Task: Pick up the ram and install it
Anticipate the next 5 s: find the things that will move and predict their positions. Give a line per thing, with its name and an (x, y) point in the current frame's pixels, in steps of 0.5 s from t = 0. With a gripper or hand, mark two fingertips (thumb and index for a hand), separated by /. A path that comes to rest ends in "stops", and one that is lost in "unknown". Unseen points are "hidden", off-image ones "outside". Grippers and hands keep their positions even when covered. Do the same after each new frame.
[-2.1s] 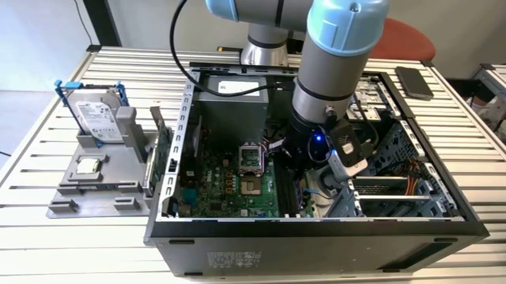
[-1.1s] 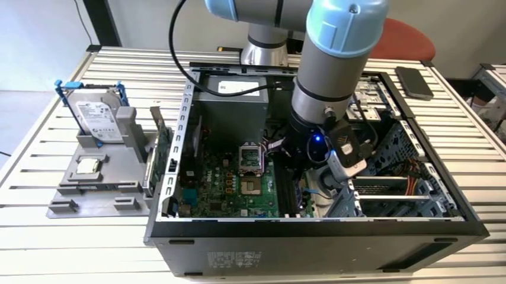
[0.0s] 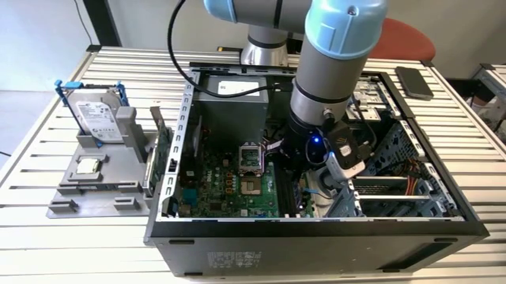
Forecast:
gripper: (295, 179)/(295, 179) (295, 179)/(295, 179) (294, 180)/(294, 180) (294, 180)/(294, 180) (294, 180)/(294, 180) (294, 180)/(294, 180) (294, 181)/(294, 181) (294, 182)/(294, 182) (294, 182)/(294, 182) (317, 178)/(273, 179) (318, 173)/(274, 174)

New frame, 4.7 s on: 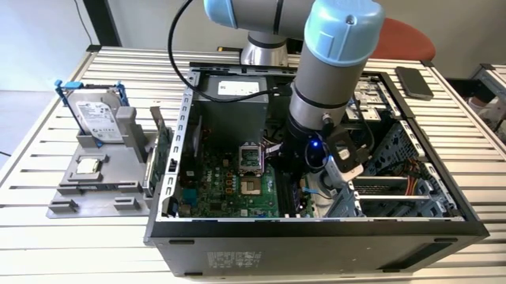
gripper: (317, 177)/(273, 178) (320, 171)/(275, 171) (322, 167)/(276, 167) (298, 171)/(298, 171) stops

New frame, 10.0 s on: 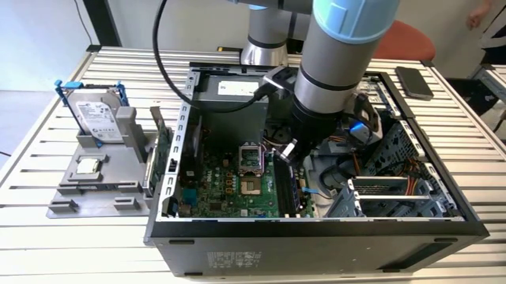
bystander's hand: (478, 26)/(470, 29) (469, 24)/(463, 27) (464, 22)/(459, 26) outside outside outside outside outside outside outside outside

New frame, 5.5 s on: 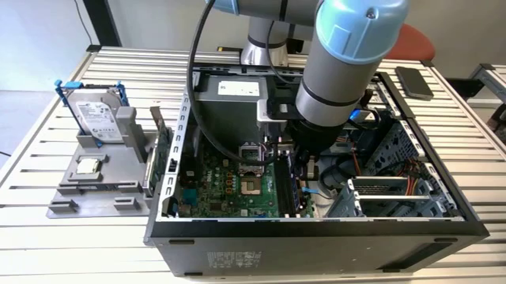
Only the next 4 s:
gripper: (296, 171)/(296, 171) (297, 176)/(297, 176) (296, 179)/(296, 179) (295, 180)/(295, 180) (298, 174)/(298, 174) (300, 167)/(300, 167) (302, 160)/(302, 160) stops

